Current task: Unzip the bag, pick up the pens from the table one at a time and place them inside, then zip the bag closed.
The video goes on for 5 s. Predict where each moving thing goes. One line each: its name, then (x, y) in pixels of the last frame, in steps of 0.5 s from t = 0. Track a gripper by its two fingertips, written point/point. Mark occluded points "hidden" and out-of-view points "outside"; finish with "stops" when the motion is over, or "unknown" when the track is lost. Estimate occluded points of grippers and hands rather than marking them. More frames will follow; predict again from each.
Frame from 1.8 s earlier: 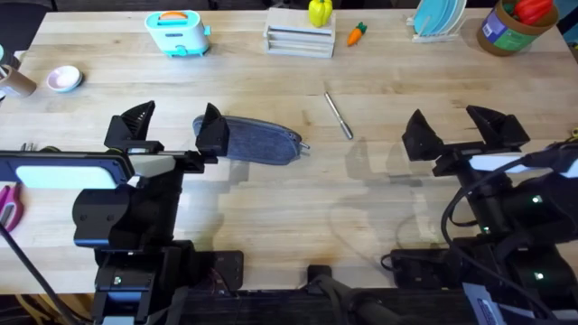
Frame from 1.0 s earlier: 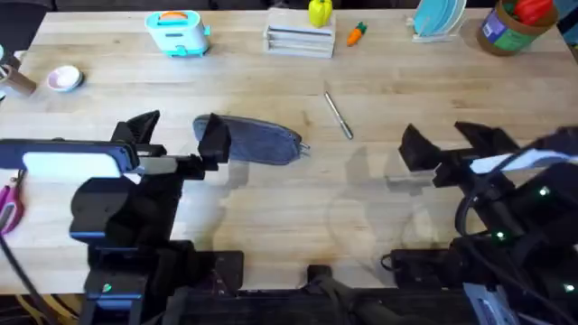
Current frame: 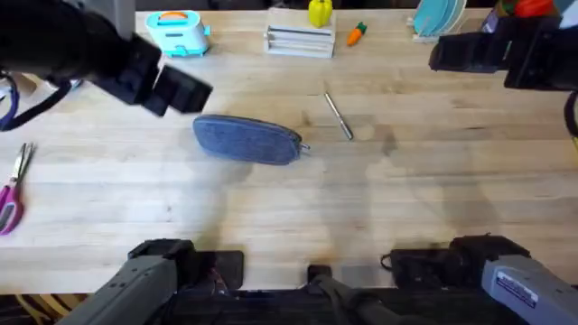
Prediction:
robot's left gripper: (141, 51)/(197, 85) (163, 71)/(190, 126) (186, 88)/(193, 132) (201, 102)/(201, 139) (201, 102)/(201, 139) (201, 102)/(201, 139) (214, 109)/(211, 143) (213, 125)/(213, 125) stops
robot's right gripper: (436, 57)/(488, 62) (436, 57)/(488, 62) (436, 57)/(488, 62) (436, 57)/(488, 62) (436, 56)/(487, 64) (375, 79)/(415, 87) (368, 81)/(407, 90) (368, 81)/(407, 90) (327, 116)/(364, 115) (300, 121)/(329, 133) (297, 126)/(318, 148)

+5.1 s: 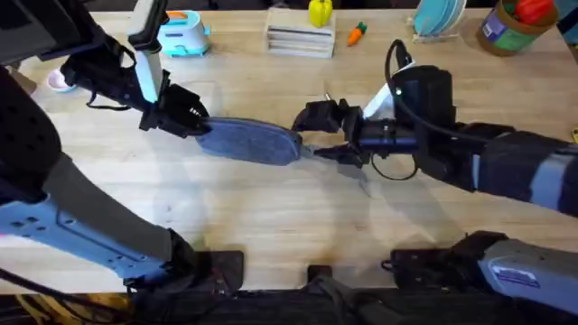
robot's right gripper: (296, 126)/(317, 149) (280, 122)/(300, 146) (274, 106)/(290, 132) (272, 100)/(285, 128) (273, 115)/(297, 138) (304, 106)/(348, 109) (283, 131)/(331, 125) (274, 137)/(322, 134) (266, 146)/(307, 143) (273, 146)/(296, 145) (284, 140)/(294, 139)

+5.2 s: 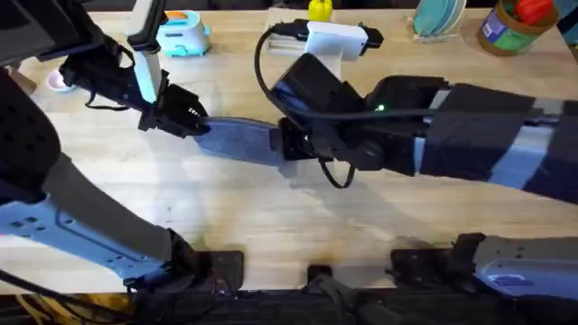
robot's left gripper: (212, 125)/(212, 125) (212, 125)/(212, 125) (212, 125)/(212, 125) (212, 124)/(212, 124) (210, 123)/(210, 123) (209, 124)/(209, 124) (210, 124)/(210, 124) (213, 107)/(210, 141) (208, 106)/(205, 140) (151, 78)/(157, 121) (131, 69)/(144, 117)
robot's right gripper: (286, 139)/(293, 139) (289, 137)/(290, 137) (288, 130)/(288, 130) (272, 117)/(272, 117) (212, 100)/(212, 100) (193, 107)/(193, 107) (233, 58)/(277, 47) (274, 45)/(315, 21) (271, 47)/(310, 22) (251, 88)/(251, 88) (236, 123)/(236, 123)

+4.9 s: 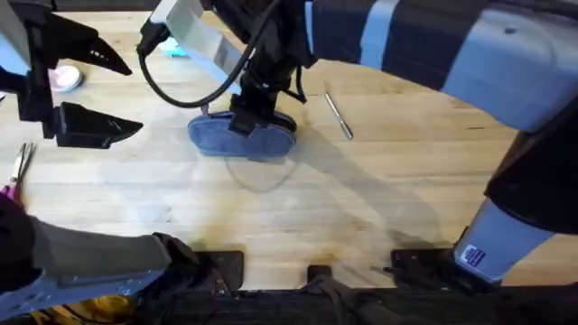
robot's left gripper: (131, 71)/(143, 119) (136, 70)/(146, 121) (168, 81)/(172, 129) stops
robot's right gripper: (238, 125)/(238, 125) (235, 116)/(235, 116) (234, 106)/(234, 106) (238, 126)/(238, 126) (232, 146)/(245, 110) (234, 124)/(255, 87) (329, 77)/(365, 46) (334, 100)/(368, 84) (329, 114)/(362, 100) (322, 120)/(355, 105) (333, 114)/(338, 111)

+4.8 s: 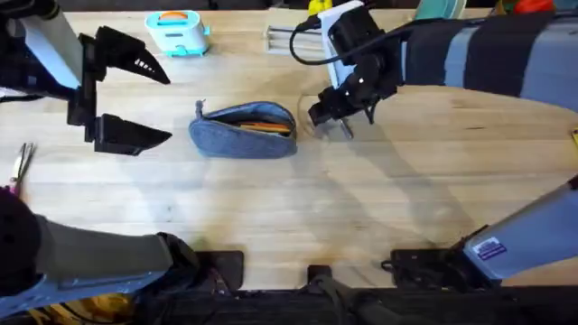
silver pen: (339, 116) (337, 101) (292, 103) (257, 113) (255, 125) stops
robot's left gripper: (169, 81)/(173, 129) (169, 81)/(173, 129) (169, 81)/(173, 129) (169, 81)/(173, 129) (170, 82)/(173, 131) (168, 82)/(172, 131) (169, 99)/(171, 137) (173, 105)/(174, 139) (174, 106)/(175, 139) (175, 102)/(178, 135) (199, 104)/(197, 136)
robot's right gripper: (324, 119)/(346, 109) (347, 113)/(347, 113) (268, 69)/(268, 69) (246, 122)/(246, 121) (250, 151)/(249, 112) (228, 114)/(253, 85) (210, 83)/(249, 76) (189, 98)/(228, 91) (178, 110)/(204, 106) (200, 103)/(200, 103) (202, 96)/(202, 96)

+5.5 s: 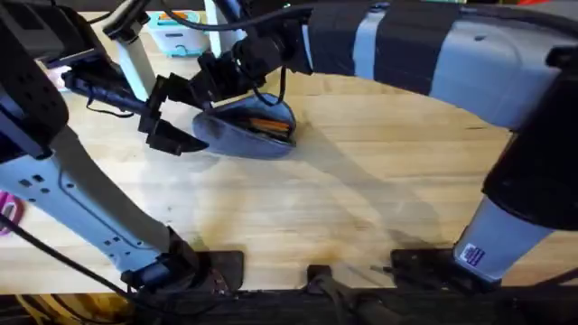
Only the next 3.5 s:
robot's left gripper: (214, 110)/(210, 139) (213, 123)/(213, 123) (218, 115)/(218, 115) (218, 116)/(218, 116) (217, 120)/(217, 120) (214, 121)/(214, 121) (216, 111)/(212, 135) (216, 108)/(212, 138)
robot's right gripper: (202, 96)/(202, 96) (211, 100)/(212, 100) (282, 77)/(282, 77) (314, 82)/(314, 82) (336, 102)/(336, 102) (342, 57)/(355, 57) (344, 12)/(393, 17) (343, 14)/(391, 18)

